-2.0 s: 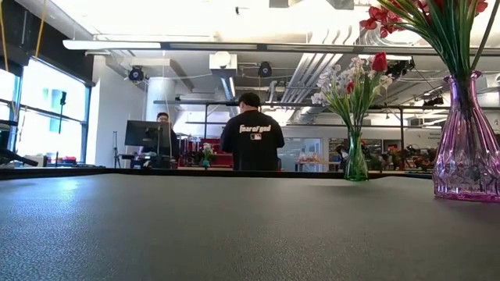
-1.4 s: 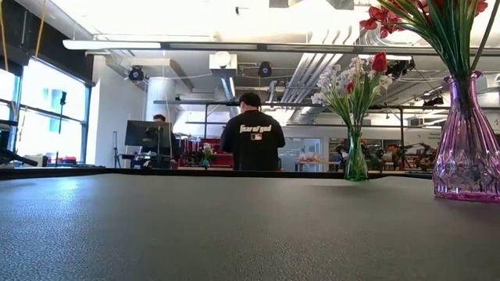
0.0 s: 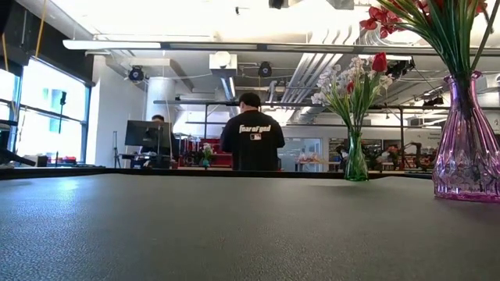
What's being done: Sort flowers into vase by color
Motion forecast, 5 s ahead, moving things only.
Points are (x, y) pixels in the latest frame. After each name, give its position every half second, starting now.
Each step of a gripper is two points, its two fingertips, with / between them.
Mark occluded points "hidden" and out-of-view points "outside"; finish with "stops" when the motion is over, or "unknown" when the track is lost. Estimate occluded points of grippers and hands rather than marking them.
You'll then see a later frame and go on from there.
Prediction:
left gripper: outside (379, 8)/(381, 2) (387, 22)/(402, 8) (397, 26)/(413, 9) (399, 27)/(415, 9) (398, 27)/(415, 9) (398, 27)/(415, 9) (404, 21)/(419, 4) (407, 18)/(422, 2) (395, 15)/(406, 3) (381, 11)/(386, 4)

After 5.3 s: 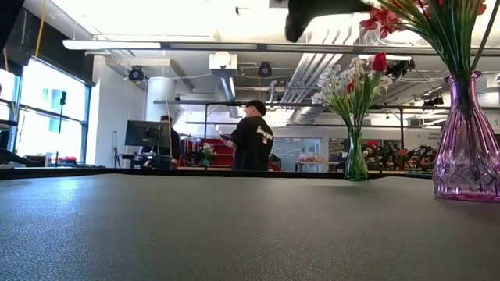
left gripper: (372, 9)/(374, 5) (407, 9)/(416, 3) (442, 9)/(458, 2) (477, 9)/(498, 0) outside outside outside outside outside outside outside

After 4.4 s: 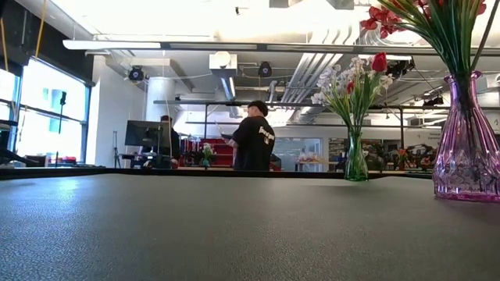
left gripper: outside outside outside outside outside outside (417, 27)/(420, 23) (422, 70)/(458, 50) (427, 83)/(468, 62) (431, 84)/(468, 67) (435, 86)/(469, 72)

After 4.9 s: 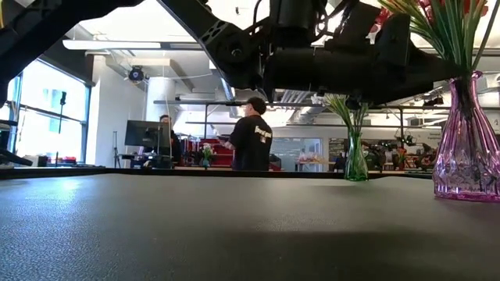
purple glass vase: (467, 146) (474, 146) (481, 146) (488, 153) (482, 149) (477, 146) stops
red flower bunch with long green leaves: (446, 34) (468, 31) (489, 28) hidden hidden (474, 42) (478, 44) (475, 44) stops
left gripper: (434, 86)/(469, 72) (435, 86)/(468, 70) (436, 86)/(467, 69) (439, 87)/(469, 68) (443, 91)/(476, 67) (446, 93)/(482, 65) (441, 86)/(479, 59) (434, 73)/(470, 45) (426, 61)/(461, 31) (365, 21)/(375, 0) (252, 7)/(256, 0)

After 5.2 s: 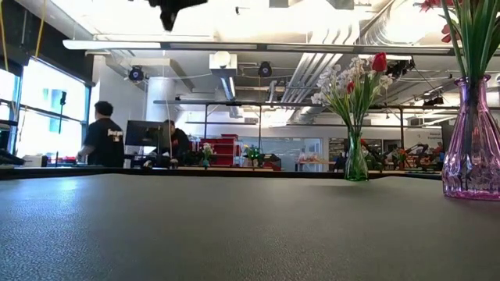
left gripper: (207, 1)/(209, 0) (193, 33)/(194, 31) (177, 53)/(178, 50) (169, 66)/(170, 63) (168, 65)/(169, 62) (169, 59)/(170, 56) (169, 59)/(170, 56) (169, 59)/(170, 56) (169, 58)/(170, 55) (169, 51)/(169, 48) (169, 34)/(169, 30)

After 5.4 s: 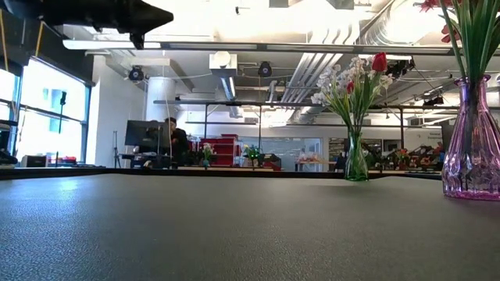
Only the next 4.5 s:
left gripper: (173, 18)/(173, 15) (173, 24)/(174, 21) (173, 28)/(173, 25) (168, 61)/(168, 58) (162, 85)/(162, 82) (159, 93)/(159, 90) (158, 95)/(159, 92) (158, 98)/(159, 94) (158, 91)/(159, 87) (159, 84)/(159, 80)
right gripper: outside outside outside outside (423, 13)/(423, 10) (418, 45)/(418, 42) (410, 65)/(410, 62) (406, 98)/(407, 94) stops

